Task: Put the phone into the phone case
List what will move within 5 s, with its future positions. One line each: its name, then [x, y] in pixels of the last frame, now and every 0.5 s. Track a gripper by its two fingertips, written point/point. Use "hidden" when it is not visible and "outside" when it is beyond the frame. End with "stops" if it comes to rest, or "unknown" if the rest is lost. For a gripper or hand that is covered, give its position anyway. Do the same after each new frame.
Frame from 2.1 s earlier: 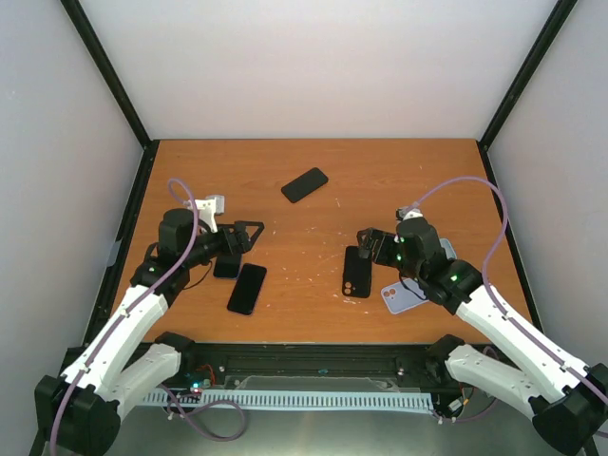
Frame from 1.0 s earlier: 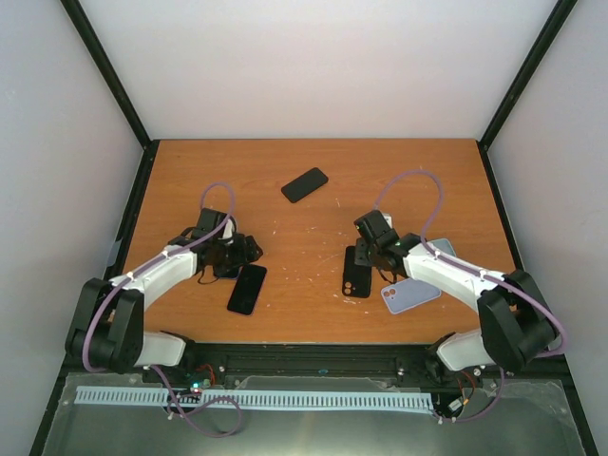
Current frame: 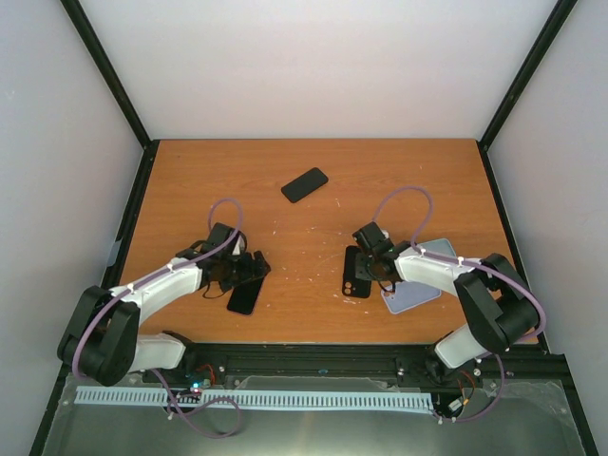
black phone with pink edge: [247, 289] [247, 289] [248, 289] [256, 290] [265, 288] [275, 284] [275, 284] [274, 284] [274, 283] [276, 274] [279, 265]
black phone case: [357, 272] [351, 270] [350, 270] [350, 270] [349, 270] [347, 269] [337, 269] [337, 269] [337, 269] [337, 269] [328, 273]
robot's left gripper: [242, 280]/[269, 269] [237, 278]/[267, 267] [228, 284]/[258, 270] [244, 289]/[272, 277] [252, 285]/[279, 274] [264, 272]/[291, 265] [257, 279]/[290, 280] [260, 278]/[292, 281] [262, 276]/[288, 279] [265, 268]/[290, 270] [266, 261]/[290, 261]
robot's right gripper: [365, 268]/[371, 269] [358, 261]/[362, 260] [346, 237]/[350, 235] [356, 265]/[368, 263] [358, 266]/[370, 265] [349, 269]/[357, 270] [348, 265]/[371, 270] [362, 256]/[389, 264] [359, 267]/[383, 273] [342, 264]/[358, 267] [323, 266]/[335, 270]

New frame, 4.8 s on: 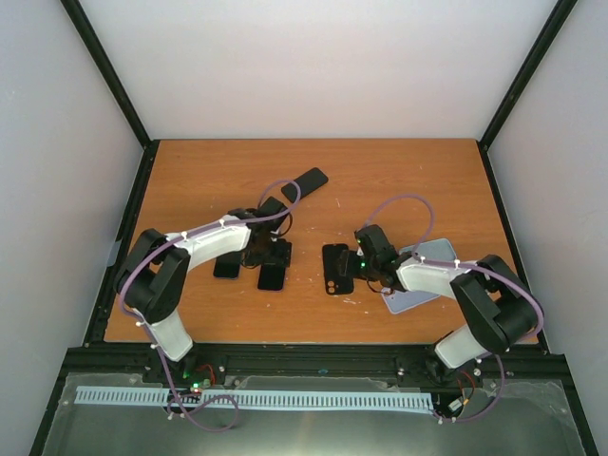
black phone with pink edge: [274, 266] [286, 263] [310, 259] [318, 261] [319, 268] [319, 273] stops
black phone case: [337, 269] [318, 277] stops
robot's left gripper: [262, 261]/[287, 262] [275, 260]/[299, 259] [301, 258]/[323, 250] [310, 262]/[331, 251] [309, 269]/[330, 258] [306, 272]/[330, 259] [287, 266]/[306, 256] [291, 265]/[307, 259] [296, 263]/[309, 259] [303, 256]/[314, 253] [299, 243]/[313, 240]
robot's right gripper: [336, 264]/[350, 266] [320, 269]/[332, 273] [341, 275]/[354, 278] [351, 271]/[365, 274] [353, 270]/[366, 273] [353, 271]/[367, 274] [338, 262]/[350, 262] [325, 261]/[335, 261] [324, 264]/[332, 264] [322, 265]/[328, 265] [326, 263]/[334, 263]

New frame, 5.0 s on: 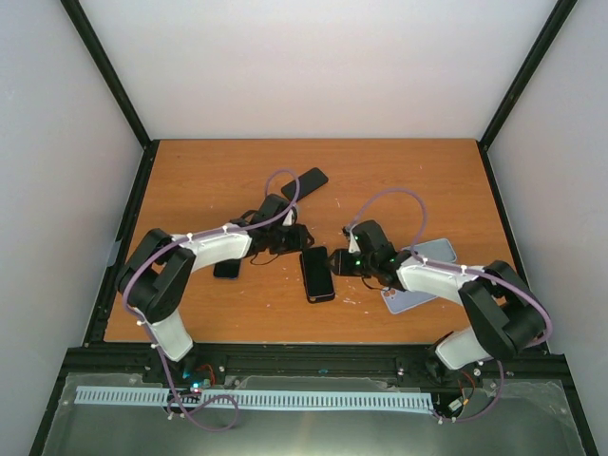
black phone with pink edge: [317, 273] [317, 273] [317, 273] [316, 273] [316, 274] [312, 273] [311, 273] [311, 273] [307, 272] [301, 272] [300, 273]
black phone case: [317, 276] [317, 276] [317, 276] [316, 276] [316, 276] [312, 275] [311, 275] [311, 275] [307, 273] [301, 273] [300, 274]
robot's left gripper: [299, 243]/[313, 241] [303, 231]/[318, 231] [308, 238]/[322, 238] [311, 242]/[323, 243] [312, 249]/[321, 249] [300, 244]/[317, 243] [287, 256]/[303, 254] [291, 261]/[304, 259] [291, 273]/[303, 270] [290, 276]/[303, 271] [287, 278]/[301, 273]
robot's right gripper: [326, 262]/[334, 263] [329, 291]/[346, 292] [322, 303]/[346, 296] [324, 303]/[347, 293] [323, 302]/[344, 293] [320, 300]/[337, 292] [314, 302]/[328, 295] [315, 275]/[333, 275] [303, 271]/[321, 274] [299, 265]/[314, 273] [294, 258]/[303, 268]

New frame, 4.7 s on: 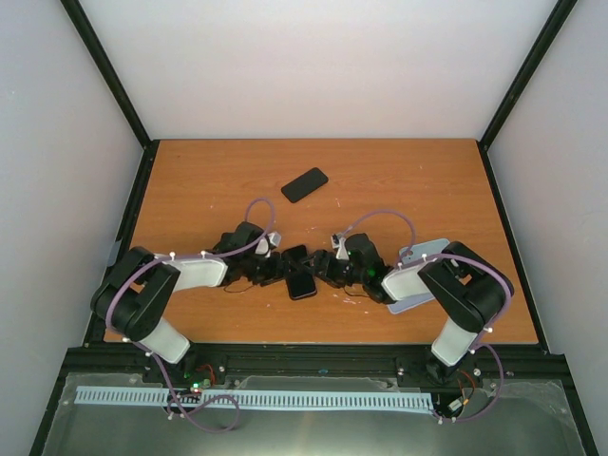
black phone with pink edge: [299, 272] [300, 273] [300, 275] [301, 276] [302, 277] [304, 277] [305, 268] [303, 251] [302, 249] [301, 252] [302, 260]
black phone case: [299, 273] [300, 274] [300, 276] [301, 277] [302, 278] [304, 278] [305, 269] [303, 252] [302, 249] [301, 253] [302, 260]
robot's left gripper: [287, 277]/[302, 271] [287, 280]/[300, 275] [288, 281]/[300, 277] [288, 279]/[301, 276] [289, 278]/[301, 274] [289, 277]/[301, 274] [276, 267]/[290, 259] [281, 250]/[289, 246] [287, 249]/[290, 247] [290, 251]/[291, 249] [292, 258]/[293, 258]
robot's right gripper: [297, 263]/[311, 272] [295, 262]/[301, 272] [301, 271]/[304, 277] [304, 274]/[305, 276] [305, 276]/[307, 279] [308, 276]/[311, 278] [311, 271]/[313, 271] [313, 249]/[313, 249] [311, 248]/[311, 249] [309, 251]/[309, 252] [310, 252]/[315, 255]

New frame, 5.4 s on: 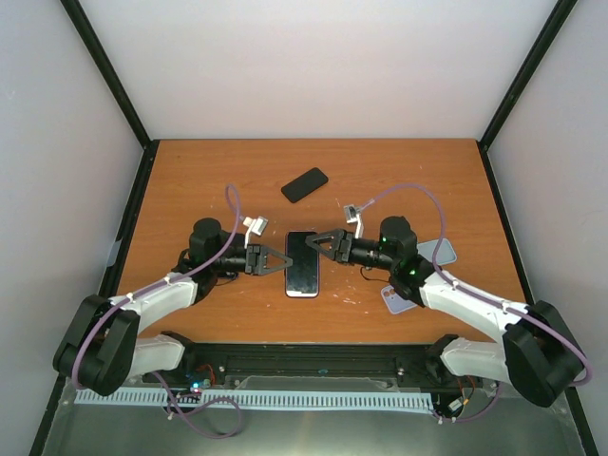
black phone with pink edge: [302, 264] [303, 266] [304, 274] [304, 276] [303, 272] [301, 266] [301, 265] [303, 254] [304, 242] [304, 238] [303, 237]
black phone case: [302, 264] [303, 266] [304, 274] [304, 276] [303, 272] [301, 266] [301, 265] [303, 254] [304, 242] [304, 238] [303, 237]
robot's left gripper: [292, 262]/[293, 262] [293, 264]/[293, 264] [293, 261]/[294, 260] [295, 249]/[295, 249] [292, 246]/[297, 246] [292, 253]/[296, 252] [294, 255]/[295, 255] [297, 242]/[298, 241] [297, 229]/[297, 228] stops
robot's right gripper: [307, 240]/[314, 243] [312, 238]/[313, 239] [313, 247]/[314, 247] [313, 250]/[313, 251] [313, 247]/[314, 247] [315, 239]/[315, 240] [311, 238]/[313, 242] [314, 250]/[321, 256] [308, 255]/[312, 262] [304, 257]/[305, 260] [304, 260]/[304, 261]

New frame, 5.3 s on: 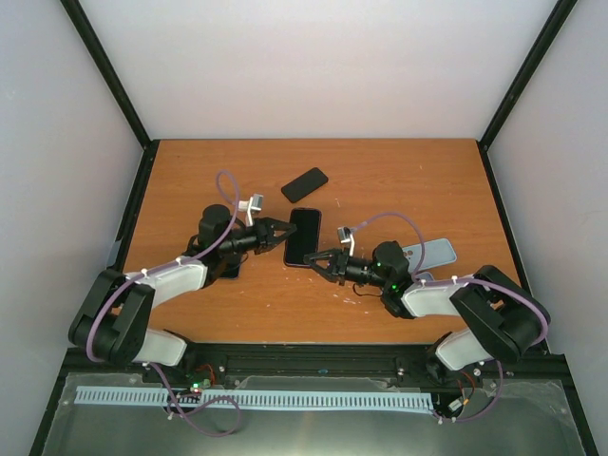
robot's left gripper: [293, 230]/[295, 227] [288, 245]/[293, 240] [291, 248]/[292, 246] [292, 249]/[294, 248] [296, 250]/[298, 248] [288, 254]/[300, 243] [266, 248]/[289, 233] [223, 241]/[248, 223] [215, 250]/[239, 231] [212, 251]/[238, 233] [211, 253]/[237, 237]
robot's right gripper: [304, 259]/[304, 260] [299, 249]/[300, 250] [299, 249]/[299, 250] [308, 247]/[315, 258] [326, 238]/[345, 245] [341, 245]/[368, 254] [368, 251]/[391, 266] [398, 272]/[402, 277] [397, 276]/[403, 282] [399, 280]/[399, 280] [376, 283]/[376, 283]

